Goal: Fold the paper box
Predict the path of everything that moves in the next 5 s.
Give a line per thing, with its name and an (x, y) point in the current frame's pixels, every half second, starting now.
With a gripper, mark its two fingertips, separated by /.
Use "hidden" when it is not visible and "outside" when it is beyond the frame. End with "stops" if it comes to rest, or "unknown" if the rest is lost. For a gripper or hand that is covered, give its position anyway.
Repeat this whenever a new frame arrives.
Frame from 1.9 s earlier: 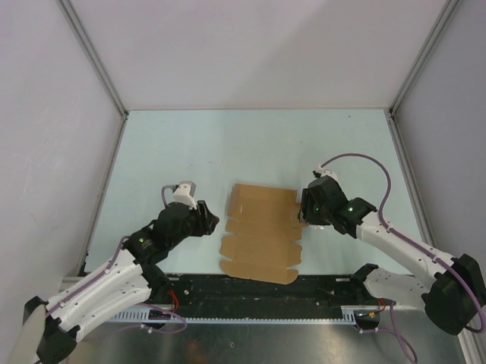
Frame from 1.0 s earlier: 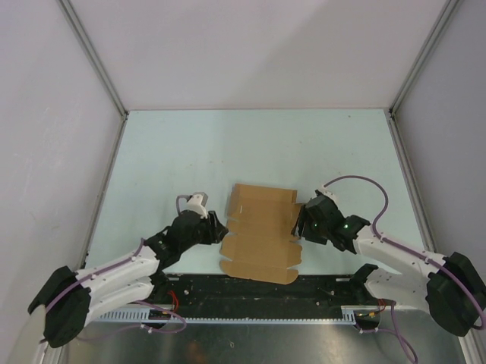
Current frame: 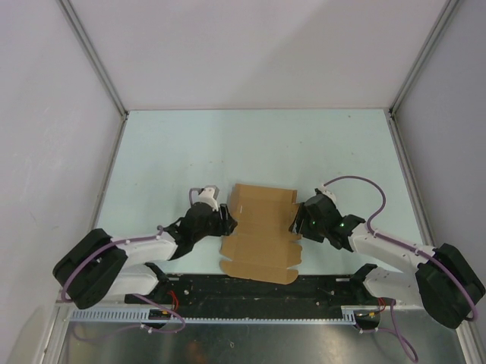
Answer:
flat brown cardboard box blank: (262, 233) (264, 234) (266, 236) (267, 237) (270, 240) (270, 240) (270, 240) (271, 240) (272, 240) (273, 240) (279, 240)
robot's left gripper: (224, 221)/(236, 222) (231, 223)/(241, 224) (236, 225)/(245, 226) (242, 226)/(251, 228) (246, 231)/(255, 233) (245, 231)/(254, 232) (233, 236)/(244, 238) (230, 240)/(243, 242) (236, 242)/(249, 244) (247, 240)/(260, 243) (251, 240)/(264, 244)
robot's right gripper: (290, 229)/(304, 233) (289, 229)/(302, 233) (287, 225)/(299, 230) (281, 226)/(293, 231) stops

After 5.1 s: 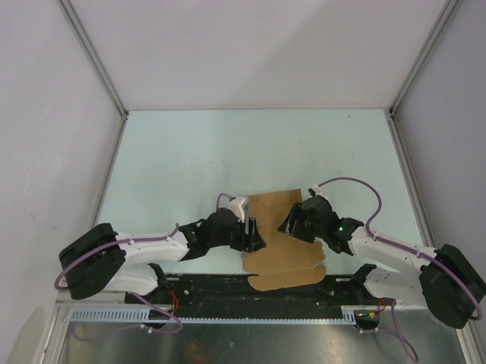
flat brown cardboard box blank: (279, 240) (280, 240) (281, 239) (282, 239) (282, 239) (284, 238) (289, 236) (289, 236) stops
robot's left gripper: (252, 240)/(265, 244) (254, 242)/(267, 245) (254, 242)/(267, 246) (254, 242)/(267, 246) (254, 242)/(267, 246) (255, 243)/(267, 246) (261, 238)/(272, 241) (259, 236)/(271, 241) (261, 231)/(273, 236) (265, 230)/(277, 235) (266, 233)/(278, 238)
robot's right gripper: (279, 229)/(291, 233) (278, 232)/(290, 236) (273, 222)/(285, 227) (263, 218)/(275, 224) (256, 212)/(260, 215) (255, 211)/(255, 211) stops

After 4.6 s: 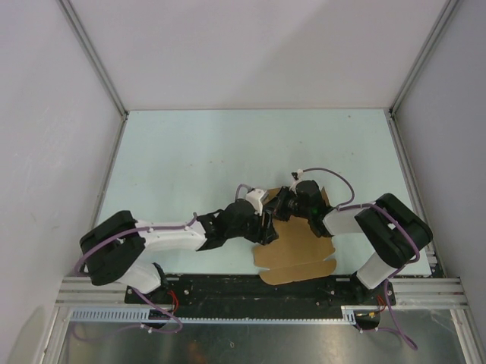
flat brown cardboard box blank: (290, 234) (293, 233) (295, 232) (295, 232) (295, 232) (295, 232) (295, 232) (295, 232) (288, 228) (284, 227) (281, 228)
robot's left gripper: (265, 231)/(278, 236) (267, 233)/(279, 238) (270, 232)/(282, 238) (264, 229)/(276, 235) (249, 227)/(262, 232) (248, 229)/(261, 234) (248, 229)/(261, 234) (248, 229)/(261, 234) (248, 231)/(261, 236) (248, 219)/(260, 223) (244, 221)/(254, 223)
robot's right gripper: (258, 209)/(258, 209) (258, 209)/(258, 209) (258, 210)/(258, 210) (261, 204)/(265, 208) (285, 200)/(292, 204) (316, 211)/(332, 217) (322, 218)/(335, 222) (321, 217)/(326, 219) (317, 220)/(318, 221) (307, 221)/(308, 221) (307, 221)/(308, 221)

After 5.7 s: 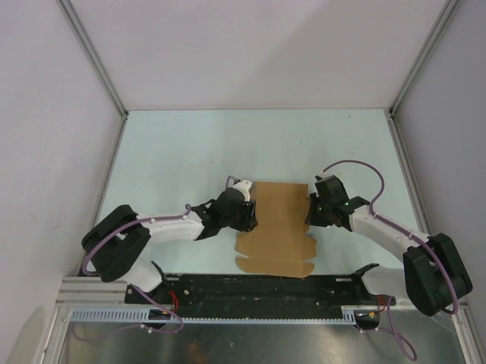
robot's left gripper: (249, 220)/(256, 222) (252, 220)/(260, 223) (257, 222)/(265, 224) (259, 224)/(266, 227) (259, 223)/(267, 226) (260, 224)/(268, 226) (260, 224)/(268, 227) (260, 224)/(267, 227) (258, 221)/(267, 224) (237, 196)/(248, 198) (217, 193)/(233, 193)
robot's right gripper: (306, 222)/(306, 222) (305, 222)/(305, 222) (305, 222)/(305, 222) (305, 222)/(305, 222) (298, 219)/(308, 220) (293, 220)/(303, 222) (287, 225)/(297, 227) (286, 226)/(296, 228) (288, 222)/(298, 224) (314, 201)/(325, 206) (318, 203)/(333, 210)

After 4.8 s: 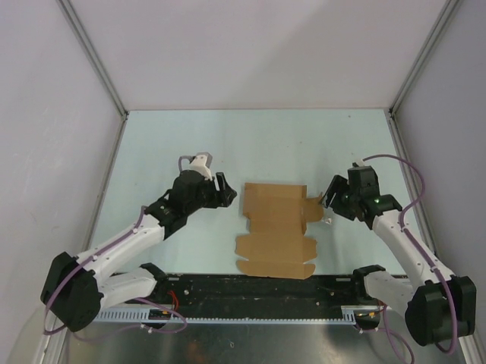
flat brown cardboard box blank: (276, 231) (276, 231) (269, 230) (268, 230) (268, 230) (267, 231) (265, 233) (262, 235) (259, 234) (255, 233) (252, 235)
robot's left gripper: (219, 192)/(235, 193) (217, 196)/(233, 196) (217, 200)/(232, 200) (215, 200)/(230, 199) (213, 202)/(227, 201) (213, 202)/(227, 202) (213, 203)/(227, 203) (213, 203)/(227, 203) (211, 204)/(226, 204) stops
robot's right gripper: (320, 203)/(335, 210) (319, 205)/(326, 208) (313, 208)/(315, 208) (314, 191)/(325, 195) (304, 166)/(314, 170) (292, 176)/(300, 178) (287, 186)/(292, 187) (280, 193)/(283, 193) (279, 196)/(283, 196) stops

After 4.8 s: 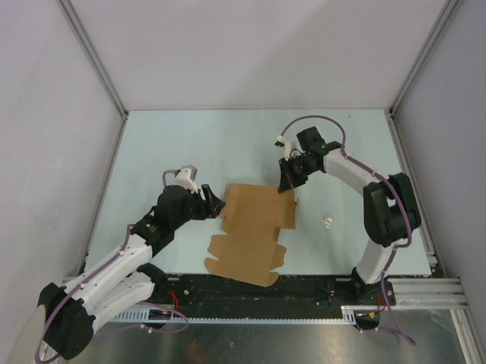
flat brown cardboard box blank: (253, 233) (250, 240) (250, 240) (250, 240) (249, 241) (244, 244) (242, 240) (240, 236) stops
robot's left gripper: (209, 203)/(224, 202) (207, 203)/(222, 202) (206, 199)/(221, 198) (205, 197)/(220, 197) (205, 197)/(220, 197) (205, 185)/(220, 183) (210, 167)/(224, 168) (221, 160)/(232, 164) (225, 164)/(234, 169) (226, 169)/(235, 174) (228, 171)/(236, 176)
robot's right gripper: (280, 191)/(280, 191) (277, 197)/(285, 193) (262, 184)/(269, 179) (261, 194)/(268, 189) (261, 203)/(264, 200) (263, 208)/(263, 208) (260, 198)/(260, 198) (259, 202)/(259, 202) (261, 198)/(261, 198) stops

